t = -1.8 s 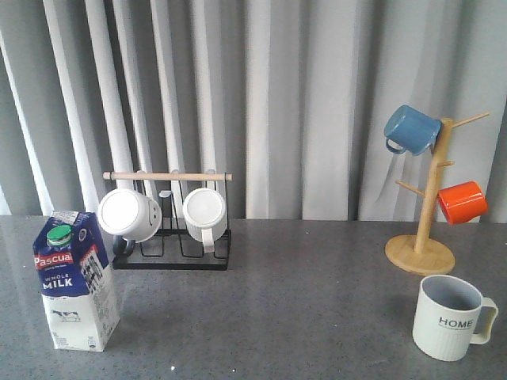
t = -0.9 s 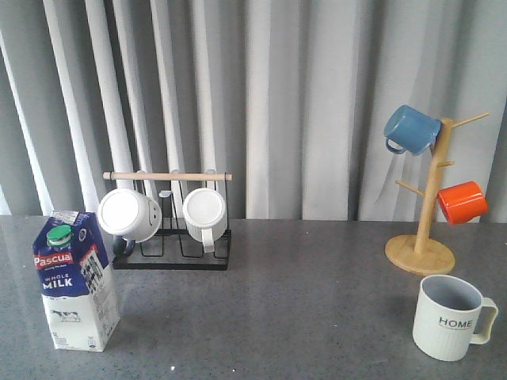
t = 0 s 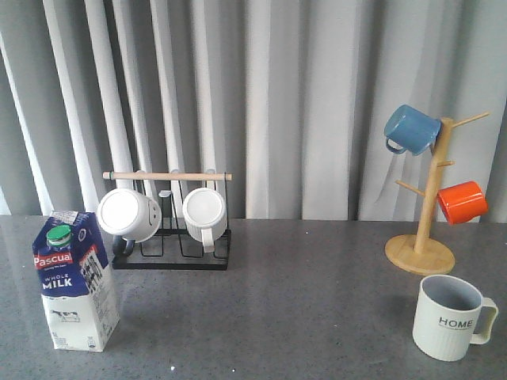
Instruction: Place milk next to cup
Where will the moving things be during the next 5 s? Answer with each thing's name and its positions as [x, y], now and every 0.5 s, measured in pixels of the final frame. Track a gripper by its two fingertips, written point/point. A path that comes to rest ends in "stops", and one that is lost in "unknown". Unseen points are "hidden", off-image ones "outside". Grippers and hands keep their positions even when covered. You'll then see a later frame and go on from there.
white HOME mug: [452, 317] [452, 317] [452, 317] [452, 317] [452, 317] [452, 317] [452, 317] [443, 317] [399, 312] [356, 308] [325, 309]
robot's left gripper: outside outside outside/[5, 254] outside/[40, 250] stops
robot's right gripper: outside outside [499, 293]/outside [485, 277]/outside [505, 282]/outside outside outside [497, 331]/outside [485, 317]/[505, 317] [414, 306]/[415, 306] [314, 296]/[316, 296]

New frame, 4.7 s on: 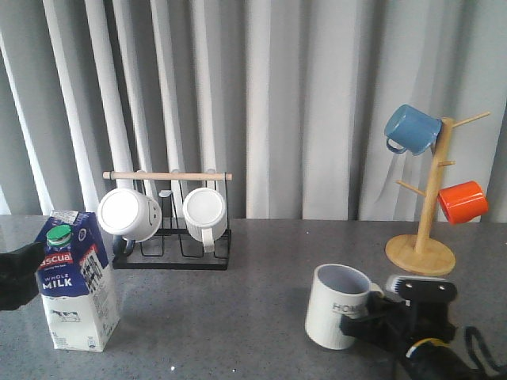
white HOME mug: [339, 306] [316, 310] [292, 314] [278, 316] stops
robot's left gripper: outside/[41, 252] outside/[41, 252] outside/[41, 252] outside/[41, 252] outside/[41, 252] outside/[41, 252] outside/[41, 252] outside/[41, 244] [10, 178]/[55, 175] [55, 229]/[93, 226] [67, 245]/[96, 243]
robot's right gripper: [368, 298]/[370, 298] [310, 300]/[312, 300] [309, 311]/[318, 310] [321, 304]/[341, 299] [414, 221]/[439, 212] [483, 207]/[500, 204] [493, 215]/[493, 215] stops

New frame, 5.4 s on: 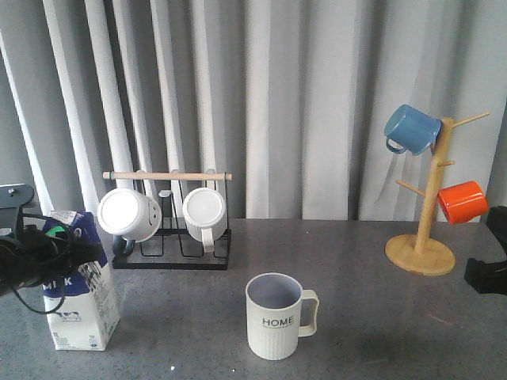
blue and white milk carton: [78, 282] [96, 264] [115, 247] [149, 237] [208, 269] [210, 286] [212, 291] stops
robot's left gripper: [70, 245]/[93, 243] [52, 201]/[76, 199] [109, 209]/[132, 212] [141, 213]/[167, 210] [204, 231]/[229, 229] [208, 253]/[232, 251] [211, 257]/[235, 256] [216, 256]/[240, 256] [215, 255]/[240, 255] [214, 258]/[245, 258] [211, 257]/[242, 257]

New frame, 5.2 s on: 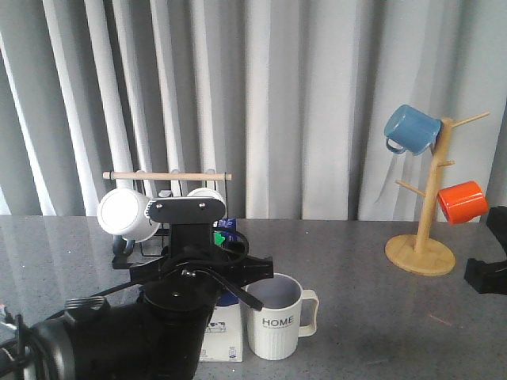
robot's left gripper: [205, 249]/[236, 248] [188, 229]/[220, 226] [168, 182]/[203, 178] [165, 122]/[165, 122] [166, 122]/[166, 122] [252, 134]/[252, 134] [134, 297]/[134, 297] outside outside outside outside

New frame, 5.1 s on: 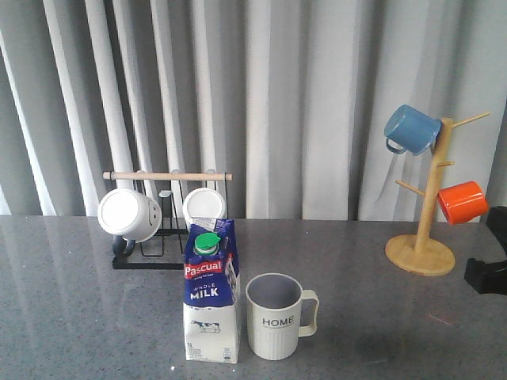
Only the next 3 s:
robot's right gripper: [493, 216]/[493, 216] [496, 216]/[496, 216] outside outside outside stops

